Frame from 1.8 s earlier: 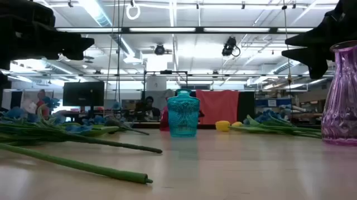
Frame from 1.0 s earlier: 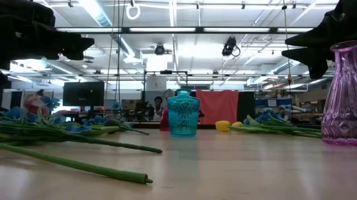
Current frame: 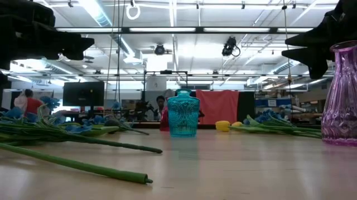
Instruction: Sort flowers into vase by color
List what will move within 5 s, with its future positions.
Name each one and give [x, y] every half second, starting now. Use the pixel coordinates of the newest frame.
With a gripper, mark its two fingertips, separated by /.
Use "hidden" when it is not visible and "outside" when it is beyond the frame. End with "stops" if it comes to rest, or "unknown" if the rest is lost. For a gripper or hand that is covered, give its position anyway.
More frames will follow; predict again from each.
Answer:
robot's left gripper: [93, 42]/[80, 38] [93, 42]/[80, 38] [91, 21]/[77, 11] [84, 1]/outside [103, 29]/[98, 16] [115, 43]/[111, 32] [115, 46]/[114, 38] stops
robot's right gripper: [285, 43]/[282, 53] [285, 43]/[282, 53] [285, 38]/[282, 49] [288, 17]/[284, 30] [273, 21]/[273, 33] [253, 58]/[257, 65] [268, 107]/[273, 108] [269, 123]/[273, 120] [272, 122]/[275, 120] [269, 124]/[272, 122] [276, 133]/[278, 132]

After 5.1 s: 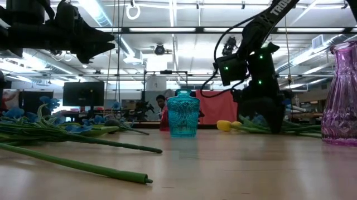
yellow tulip: [270, 127] [258, 109] [213, 60] [178, 29] [176, 32] [182, 41] [187, 50] [185, 54] [184, 58] [181, 58] [180, 58]
teal glass vase: [183, 114] [183, 114] [183, 114] [183, 114] [187, 114] [193, 114] [198, 114] [199, 114] stops
robot's left gripper: [115, 45]/[114, 37] [115, 45]/[114, 37] [116, 44]/[113, 34] [125, 64]/[119, 55] [150, 87]/[145, 78] [176, 108]/[178, 101] [196, 113]/[198, 108] [200, 111]/[205, 109] [202, 112]/[207, 112] [202, 114]/[206, 116] [188, 107]/[191, 108]
robot's right gripper: [278, 133]/[279, 133] [270, 117]/[270, 117] [203, 65]/[203, 65] [170, 30]/[170, 31] [169, 30]/[169, 30] [181, 45]/[181, 45] [186, 61]/[186, 61] [187, 61]/[187, 61] [189, 69]/[190, 71] [190, 71]/[193, 76] [198, 64]/[201, 72]

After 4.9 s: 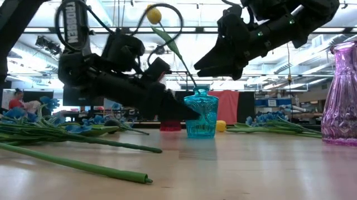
robot's left gripper: [193, 112]/[197, 114] [163, 93]/[163, 90] [134, 78]/[131, 69] [137, 85]/[138, 82] [114, 60]/[112, 54] [110, 51]/[110, 45] [106, 55]/[104, 48] [99, 50]/[98, 45] [101, 53]/[98, 44] [101, 53]/[97, 43] [101, 49]/[96, 38]
robot's right gripper: [196, 67]/[199, 74] [222, 59]/[224, 68] [245, 76]/[249, 81] [249, 88]/[252, 93] [245, 90]/[249, 94] [239, 100]/[242, 101] [253, 123]/[255, 121] [259, 127]/[261, 124] [259, 132]/[261, 130] [260, 134]/[262, 132] [261, 134]/[262, 133]

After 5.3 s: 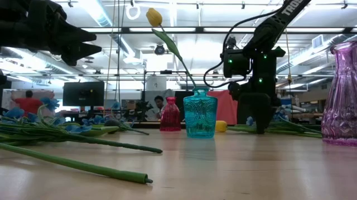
yellow tulip: [180, 58] [180, 58] [180, 58] [180, 58] [180, 58] [180, 58] [180, 58] [182, 58] [190, 57] [200, 56] [201, 55]
yellow tulip: [260, 130] [241, 101] [217, 44] [206, 10] [202, 2] [193, 2] [193, 16] [199, 34] [205, 48] [208, 53] [209, 53]
teal glass vase: [200, 114] [200, 114] [200, 114] [200, 114] [200, 114] [200, 114] [200, 114] [203, 114] [214, 114] [225, 114] [225, 114]
robot's left gripper: [101, 49]/[96, 38] [101, 49]/[96, 38] [102, 54]/[93, 39] [108, 73]/[102, 61] [127, 69]/[124, 60] [146, 85]/[145, 76] [162, 91]/[162, 84] [163, 89]/[162, 80] [163, 89]/[162, 80] [163, 89]/[162, 80] [146, 89]/[146, 83]
robot's right gripper: [262, 134]/[263, 133] [234, 98]/[234, 99] [207, 28]/[208, 29] [202, 8]/[202, 9] outside outside [188, 4]/[188, 5] [196, 24]/[196, 25] [196, 51]/[196, 52] [198, 50]/[199, 55] [218, 50]/[219, 56]

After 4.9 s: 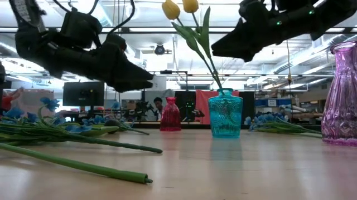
blue flower bunch: [279, 124] [279, 124] [279, 124] [279, 124] [279, 125] [276, 123] [272, 113] [259, 97] [243, 75] [230, 36] hidden
robot's left gripper: [151, 86]/[151, 78] [130, 90]/[136, 82] [129, 86]/[134, 77] [131, 77]/[134, 69] [131, 75]/[132, 65] [130, 76]/[132, 68] [130, 77]/[131, 68] [125, 84]/[126, 75] [120, 85]/[120, 75] [120, 85]/[119, 73] [121, 83]/[119, 69]
robot's right gripper: [213, 48]/[214, 54] [235, 63]/[239, 70] [269, 100]/[277, 102] [294, 117]/[302, 116] [300, 131]/[307, 130] [300, 134]/[302, 134] [289, 120]/[291, 120] [269, 102]/[271, 103] [253, 89]/[254, 90] [247, 13]/[246, 16] outside

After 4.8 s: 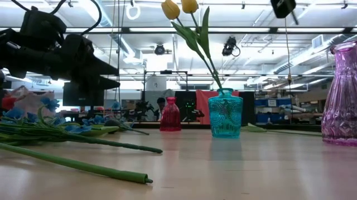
blue flower bunch: hidden [329, 11] [335, 9] [338, 10] [341, 13] [345, 17] [342, 25] [344, 28] [351, 30] stops
purple glass vase: [349, 97] [349, 97] [349, 97] [351, 97] [353, 97] [354, 96] stops
robot's left gripper: [120, 84]/[119, 71] [121, 82]/[120, 68] [121, 82]/[120, 68] [121, 82]/[120, 68] [121, 81]/[119, 68] [123, 73]/[120, 57] [123, 72]/[121, 56] [123, 75]/[121, 59] stops
robot's right gripper: outside outside outside outside [343, 4]/[335, 8] [350, 27]/[342, 30] [350, 38]/[336, 43] outside/[329, 46] outside/[327, 40] outside/[341, 35] outside/[329, 57]

